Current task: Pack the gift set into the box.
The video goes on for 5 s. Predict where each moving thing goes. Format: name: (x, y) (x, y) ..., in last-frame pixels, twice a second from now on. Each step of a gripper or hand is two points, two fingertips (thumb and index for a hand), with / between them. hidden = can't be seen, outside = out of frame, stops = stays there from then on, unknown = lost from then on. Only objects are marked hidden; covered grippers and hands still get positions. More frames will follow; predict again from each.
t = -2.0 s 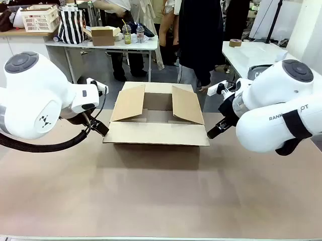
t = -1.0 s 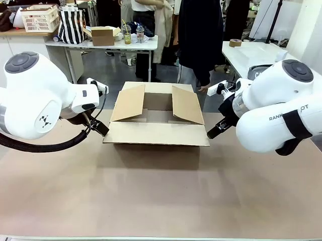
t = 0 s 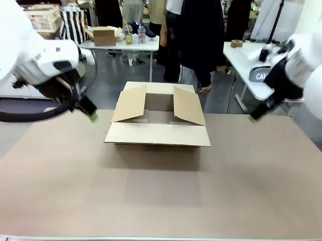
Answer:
small white box: hidden hidden (281, 56) (281, 56) (281, 56) (281, 56) (281, 56) (279, 48) (266, 33) (255, 51) (256, 58)
hand on the left: (200, 91)/(205, 94) (199, 91)/(204, 94) (198, 91)/(203, 93) (198, 91)/(203, 93) (199, 93)/(204, 96) (202, 91)/(204, 94) (205, 88)/(204, 92) (214, 85)/(210, 89) (232, 77)/(227, 82) (235, 74)/(231, 79) (236, 71)/(232, 76)
hand on the right: outside outside outside outside outside outside outside (277, 46)/(284, 44) (267, 31)/(271, 27) (256, 49)/(262, 45) (260, 57)/(267, 55)
robot's left gripper: (93, 121)/(73, 111) (95, 125)/(75, 115) (91, 105)/(88, 105) (61, 79)/(71, 93) (75, 89)/(80, 99) (77, 87)/(79, 97) (121, 83)/(100, 86) (124, 86)/(102, 88) (137, 84)/(115, 88) (150, 90)/(129, 90) (151, 101)/(130, 98)
robot's right gripper: (269, 104)/(250, 119) (267, 109)/(247, 124) (266, 101)/(252, 99) (273, 100)/(263, 89) (267, 102)/(254, 95) stops

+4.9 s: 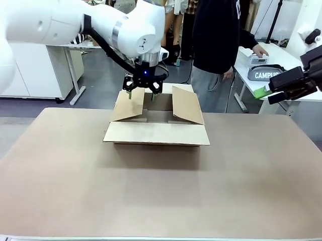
grey CAMPUS pencil case: (266, 73) (266, 73) (266, 73) (266, 73) (266, 73) (266, 73) (266, 73) (266, 73) (259, 62) (252, 51) hidden
hand on the left: (232, 74)/(228, 79) (250, 60)/(247, 65) (273, 52)/(269, 58) (286, 53)/(282, 59) (274, 52)/(271, 57) (267, 46)/(264, 51) (265, 57)/(267, 61) (259, 75)/(265, 76) (257, 63)/(262, 63) (255, 51)/(259, 50) outside
robot's left gripper: (153, 100)/(132, 98) (143, 102)/(122, 96) (141, 92)/(119, 87) (130, 91)/(108, 86) (120, 85)/(98, 82) (118, 86)/(96, 87) (114, 85)/(92, 90) (107, 90)/(87, 97) (100, 95)/(85, 105) (101, 92)/(85, 101) (101, 92)/(85, 101)
robot's right gripper: (269, 101)/(256, 94) (269, 101)/(256, 94) (269, 101)/(256, 94) (269, 101)/(256, 94) (269, 101)/(256, 94) (269, 101)/(256, 94) (269, 101)/(256, 94) (269, 101)/(256, 94) (269, 101)/(256, 94) (268, 101)/(255, 94) (219, 84)/(197, 86)

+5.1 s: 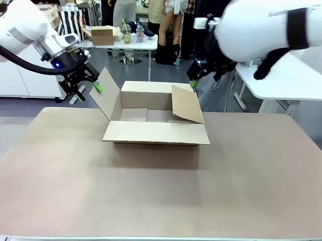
hand on the left: outside (268, 67)/(274, 65) (258, 72)/(263, 73) outside outside outside outside (206, 94)/(203, 98) outside outside outside
robot's right gripper: (215, 81)/(193, 85) (217, 80)/(194, 86) (194, 86)/(172, 82) (187, 92)/(167, 94) (191, 99)/(172, 102) (192, 100)/(172, 104) (195, 96)/(175, 101) (210, 86)/(188, 90) (222, 92)/(199, 93) (225, 99)/(203, 99) (227, 99)/(205, 97)

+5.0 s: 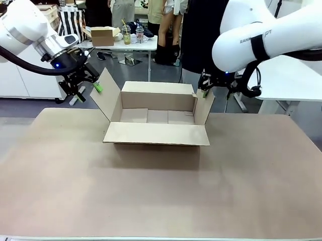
white plastic basket: hidden (232, 57) (216, 59) (196, 62) (177, 64) (161, 83) (159, 109) (159, 115) stops
grey CAMPUS pencil case: hidden hidden hidden (187, 59) (177, 58) (165, 77) (164, 102) (164, 111) stops
small white box: hidden hidden hidden (168, 61) (154, 60) (135, 78) (132, 105) (133, 113) stops
yellow highlighter pen: hidden hidden hidden (181, 68) (170, 68) (155, 88) (155, 114) (156, 123) stops
hand on the left: outside outside outside (162, 55)/(160, 62) (148, 53)/(145, 60) (128, 70)/(123, 75) (126, 98)/(120, 105) (127, 108)/(121, 115) (136, 92)/(130, 99) (148, 67)/(144, 73) outside
hand on the right: outside (230, 44)/(234, 46) (222, 48)/(227, 50) (213, 53)/(218, 56) (202, 54)/(209, 60) (188, 69)/(200, 77) (184, 93)/(198, 102) (181, 103)/(196, 110) (184, 92)/(194, 99) (188, 74)/(192, 79) outside
robot's right gripper: (227, 99)/(205, 97) (235, 106)/(214, 100) (233, 104)/(211, 98) stops

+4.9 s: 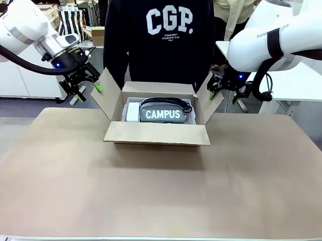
hand on the left: outside outside outside outside (118, 101)/(115, 105) (116, 100)/(112, 104) (115, 95)/(110, 98) (128, 95)/(123, 98) (127, 90)/(124, 96) (129, 91)/(124, 97) (130, 97)/(118, 103)
hand on the right: outside outside (207, 104)/(208, 109) (210, 108)/(213, 112) outside outside (200, 96)/(210, 98) (191, 98)/(196, 101) (193, 93)/(192, 100) (190, 94)/(196, 101) (172, 96)/(178, 103)
robot's left gripper: (101, 92)/(85, 101) (101, 92)/(85, 101) (99, 84)/(85, 94) (28, 47)/(46, 70) (14, 51)/(39, 74) (16, 47)/(41, 71) stops
robot's right gripper: (233, 104)/(211, 98) (233, 104)/(211, 98) (230, 96)/(209, 88) (265, 74)/(263, 46) (284, 83)/(293, 51) (284, 78)/(293, 45) stops

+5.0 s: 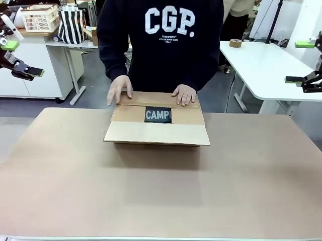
brown cardboard box: (157, 119) (157, 119) (157, 119) (157, 119) (156, 126) (154, 135) (156, 136) (159, 137) stops
hand on the left: (130, 97)/(118, 103) (115, 99)/(116, 112) (135, 100)/(129, 115) (141, 105)/(133, 120) (142, 108)/(126, 120) (140, 109)/(115, 115) (142, 107)/(120, 113) (144, 106)/(125, 112) (145, 106)/(127, 111) (143, 105)/(127, 109) (141, 103)/(127, 108)
hand on the right: (172, 96)/(178, 103) (172, 96)/(179, 102) (172, 96)/(179, 102) (160, 93)/(164, 98) (160, 99)/(165, 105) (172, 110)/(181, 116) (175, 108)/(185, 114) (178, 106)/(190, 111) stops
robot's left gripper: (16, 48)/(42, 72) (16, 48)/(42, 72) (16, 48)/(42, 72) (16, 48)/(42, 72) (16, 48)/(42, 72) (16, 48)/(42, 72) (16, 48)/(42, 72) (16, 48)/(42, 72) (16, 48)/(42, 72) (45, 66)/(63, 78) (100, 80)/(103, 73)
robot's right gripper: (285, 79)/(294, 46) (285, 79)/(294, 46) (285, 79)/(294, 46) (285, 79)/(294, 45) (285, 79)/(294, 45) (285, 79)/(294, 45) (285, 79)/(294, 45) (285, 79)/(294, 45) (285, 79)/(294, 45) (258, 74)/(265, 48) (199, 97)/(196, 98)

